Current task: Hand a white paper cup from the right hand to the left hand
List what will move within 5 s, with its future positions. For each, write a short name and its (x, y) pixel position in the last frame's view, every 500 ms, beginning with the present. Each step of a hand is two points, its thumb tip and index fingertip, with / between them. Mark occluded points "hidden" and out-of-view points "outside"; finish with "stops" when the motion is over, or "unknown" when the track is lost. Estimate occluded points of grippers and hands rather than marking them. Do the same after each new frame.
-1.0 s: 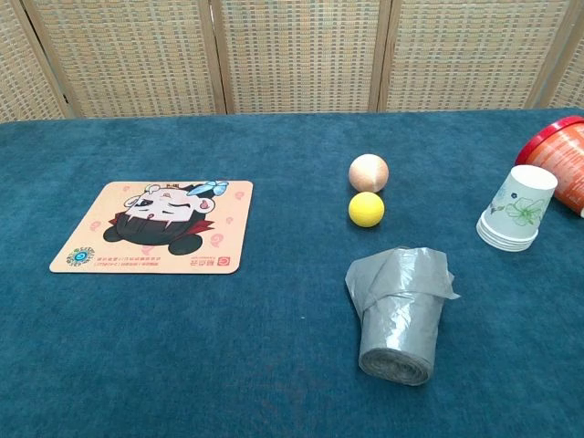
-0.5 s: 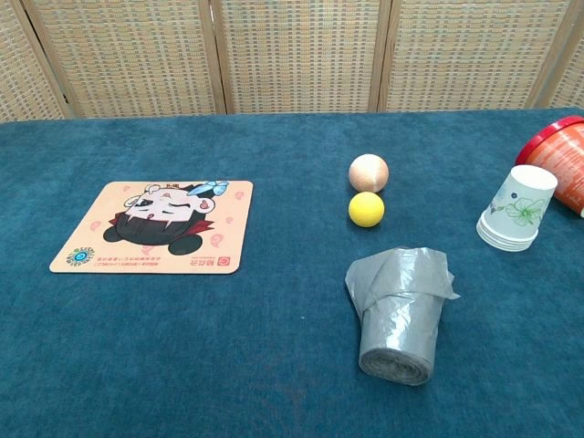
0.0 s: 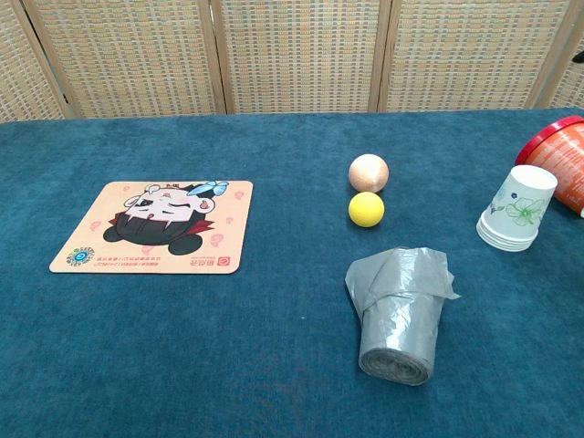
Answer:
white paper cup with green flower print: (519, 203) (519, 203) (520, 204) (519, 200) (488, 155) (368, 96) (276, 116) (267, 102) (273, 94) (276, 93) (287, 90)
stacked white paper cups with blue flower print: (515, 211) (515, 211) (515, 211) (514, 208) (481, 164) (358, 106) (265, 124) (255, 108) (261, 100) (264, 99) (275, 96)
left robot hand: outside outside outside outside outside outside outside (77, 130)/(63, 10) (147, 109)/(162, 44) (186, 99)/(199, 53) (207, 87)/(209, 56)
right robot hand: (582, 151)/(573, 60) (548, 204)/(495, 122) (533, 218)/(492, 164) (530, 209)/(507, 175) (502, 158)/(485, 126) (385, 85)/(377, 57) (286, 98)/(288, 79) (273, 80)/(278, 75) (282, 70)/(287, 67) (286, 68)/(290, 67) (297, 66)/(301, 65)

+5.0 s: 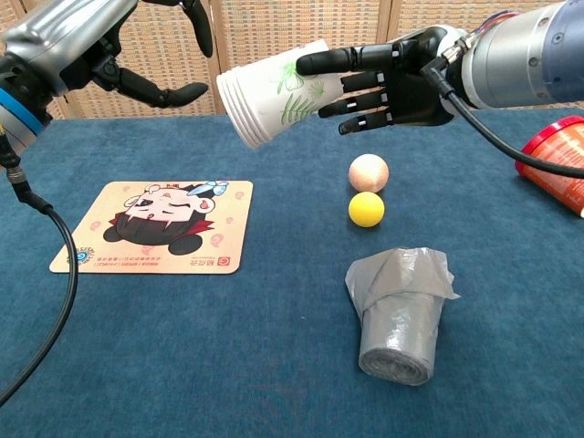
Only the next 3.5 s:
white paper cup with green flower print: (287, 90) (289, 90) (293, 92) (301, 91) (319, 87) (356, 98) (405, 143) (445, 171)
stacked white paper cups with blue flower print: (275, 96) (276, 96) (281, 97) (288, 96) (272, 102) (200, 102) (87, 149) (55, 208)
left robot hand: (207, 87)/(209, 56) (222, 89)/(221, 62) (233, 83)/(232, 66) (240, 78)/(239, 69) (228, 78)/(225, 69) (156, 73)/(154, 65) (48, 117)/(53, 110) (34, 145)/(74, 111)
right robot hand: (297, 66)/(301, 65) (298, 66)/(303, 65) (304, 67)/(308, 67) (313, 67)/(317, 67) (332, 64)/(336, 64) (366, 81)/(371, 73) (413, 138)/(409, 110) (463, 180)/(434, 127)

